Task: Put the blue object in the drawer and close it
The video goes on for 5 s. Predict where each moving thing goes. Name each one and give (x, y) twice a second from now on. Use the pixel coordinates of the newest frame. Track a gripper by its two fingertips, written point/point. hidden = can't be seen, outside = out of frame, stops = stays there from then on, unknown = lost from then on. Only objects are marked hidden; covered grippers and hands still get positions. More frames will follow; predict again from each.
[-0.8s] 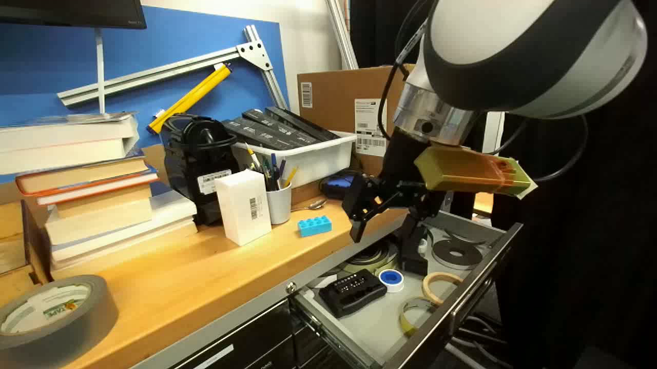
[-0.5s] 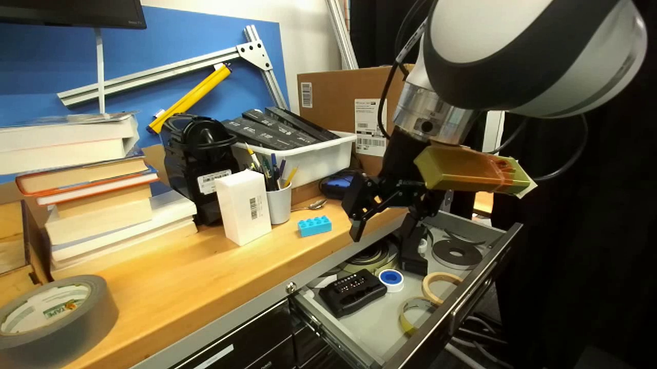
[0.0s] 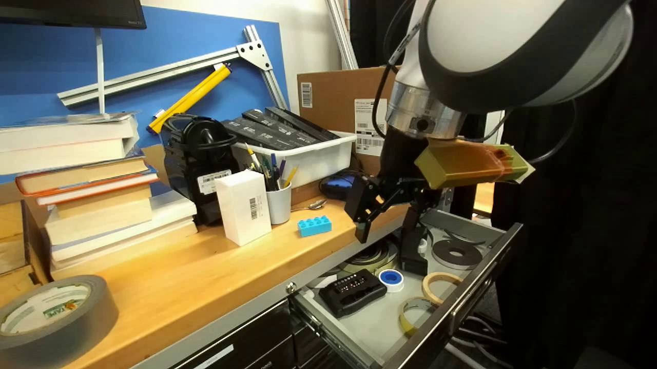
blue toy brick: (314, 225) (314, 225) (314, 225) (314, 225) (312, 227) (343, 229) (392, 255) (400, 284) (390, 298) stops
gripper: (406, 229)/(362, 239) (368, 207)/(326, 224) (344, 216)/(307, 236) (333, 220)/(298, 237) (325, 223)/(297, 235) (351, 225)/(324, 238) (416, 250)/(391, 265) (422, 269)/(392, 285) (458, 268)/(433, 289) (514, 294)/(498, 323) (503, 302)/(479, 328)

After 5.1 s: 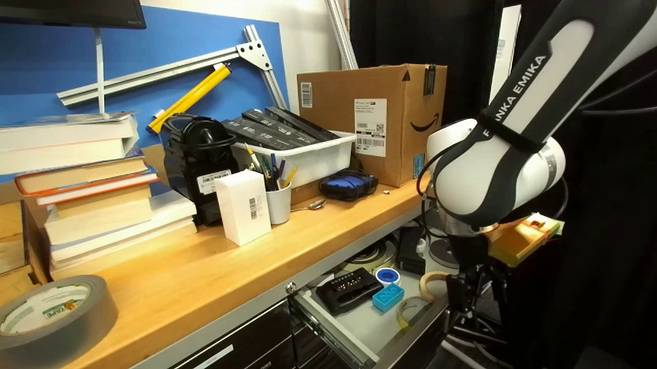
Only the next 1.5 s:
grey drawer with black front: (407, 288) (372, 276) (351, 269) (351, 269)
gripper: (500, 302)/(475, 327) (450, 276)/(418, 290) (419, 262)/(386, 271) (417, 245)/(384, 256)

